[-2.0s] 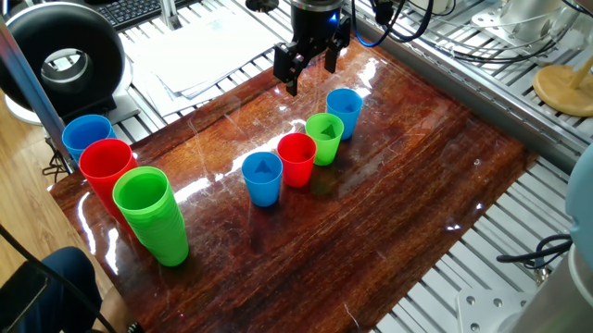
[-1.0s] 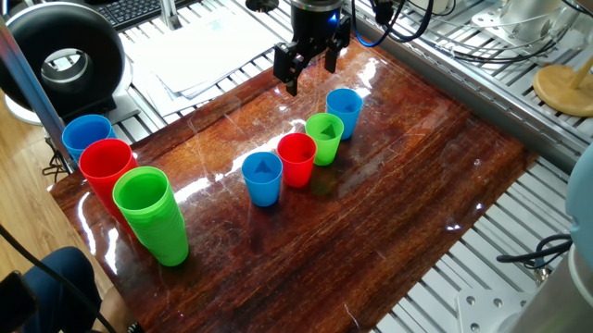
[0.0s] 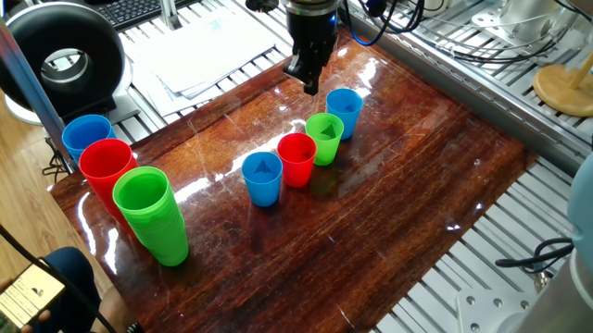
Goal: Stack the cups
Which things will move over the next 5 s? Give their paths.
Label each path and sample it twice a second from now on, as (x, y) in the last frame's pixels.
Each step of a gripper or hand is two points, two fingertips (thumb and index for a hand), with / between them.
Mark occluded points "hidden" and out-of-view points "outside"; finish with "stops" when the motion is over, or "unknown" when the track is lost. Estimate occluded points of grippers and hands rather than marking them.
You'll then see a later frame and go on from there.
gripper: (310, 95)/(310, 95) (304, 98)/(306, 96) (289, 110)/(300, 102) (274, 134)/(287, 126) (265, 150)/(279, 142) (266, 159)/(280, 151) (269, 162)/(283, 154) (272, 164)/(284, 157) (274, 163)/(281, 159) (276, 161)/(277, 161) (270, 149)/(270, 149)

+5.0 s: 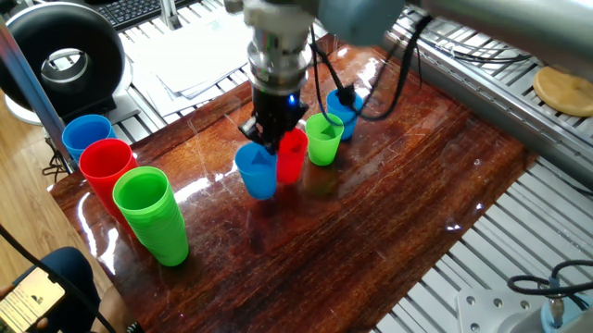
blue cup: (258, 169) (264, 147) (283, 124) (296, 115) (312, 104) (320, 100) (323, 102) (326, 104) stops
red cup: (290, 154) (295, 131) (309, 104) (318, 92) (329, 79) (335, 74) (339, 78) (343, 82) stops
gripper: (270, 153)/(271, 152) (274, 131)/(275, 131) (290, 107)/(291, 107) (303, 93)/(303, 92) (318, 81)/(318, 80) (324, 79)/(324, 78) (328, 81)/(329, 80) (330, 84)/(331, 84) stops

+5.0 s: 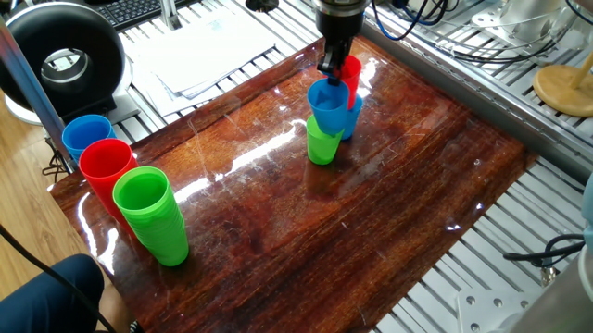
blue cup: (329, 105) (328, 105) (326, 105) (325, 104) (324, 134) stops
red cup: (345, 83) (344, 83) (343, 83) (342, 83) (350, 107) (338, 107) stops
gripper: (332, 87)/(333, 85) (331, 87)/(333, 84) (329, 88)/(332, 83) (328, 87)/(331, 82) (328, 88)/(331, 82) (327, 88)/(330, 82) (324, 90)/(328, 82) (318, 95)/(322, 86) (305, 110)/(310, 99) (304, 129)/(309, 118) (306, 139)/(312, 128)

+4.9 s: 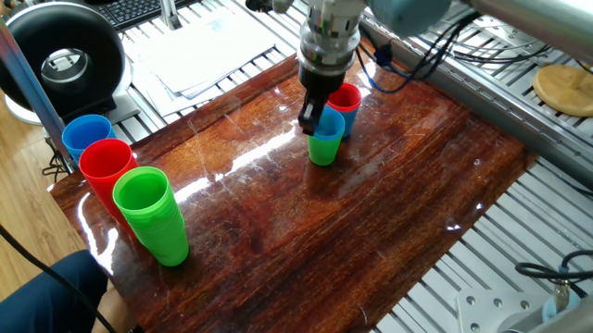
blue cup: (324, 134) (324, 133) (323, 132) (324, 124) (328, 105) (333, 86) (335, 67) (326, 65) (319, 81) (312, 97) (308, 109)
red cup: (342, 108) (342, 109) (343, 111) (343, 111) (342, 111) (342, 111) (326, 111) (311, 153) stops
green cup: (323, 139) (323, 138) (323, 136) (324, 129) (329, 111) (335, 93) (337, 73) (328, 71) (321, 88) (313, 104) (309, 115)
blue cup: (342, 114) (342, 115) (342, 115) (342, 116) (341, 116) (341, 117) (325, 117) (311, 158) stops
human hand on the right: outside outside (200, 295)/(220, 295) (220, 267)/(244, 266) (270, 196)/(305, 194) (320, 126)/(366, 121) (304, 123)/(347, 115) (294, 165)/(333, 158) (271, 212)/(298, 207) (248, 259)/(264, 255) (234, 287)/(243, 284)
gripper: (306, 137)/(311, 127) (308, 142)/(313, 131) (310, 146)/(315, 136) (316, 139)/(316, 138) (315, 126)/(316, 125) (323, 99)/(323, 98) (329, 79)/(330, 78) (322, 74)/(322, 73) (307, 93)/(308, 92) (298, 107)/(299, 107) (296, 117)/(296, 116)

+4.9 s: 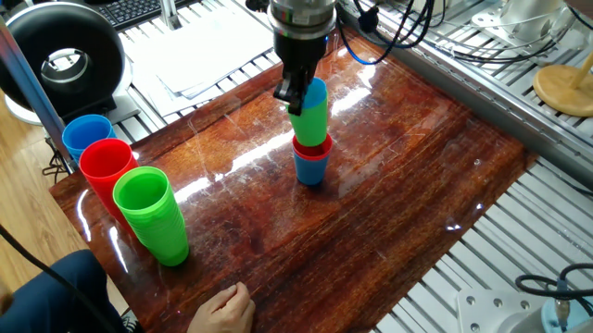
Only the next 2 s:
blue cup: (308, 107) (311, 114) (312, 121) (311, 134) (310, 147)
green cup: (309, 114) (311, 121) (313, 127) (312, 140) (310, 152)
gripper: (295, 115)/(296, 114) (297, 122)/(297, 122) (300, 129)/(303, 124) (300, 133)/(305, 125) (312, 116)/(312, 116)

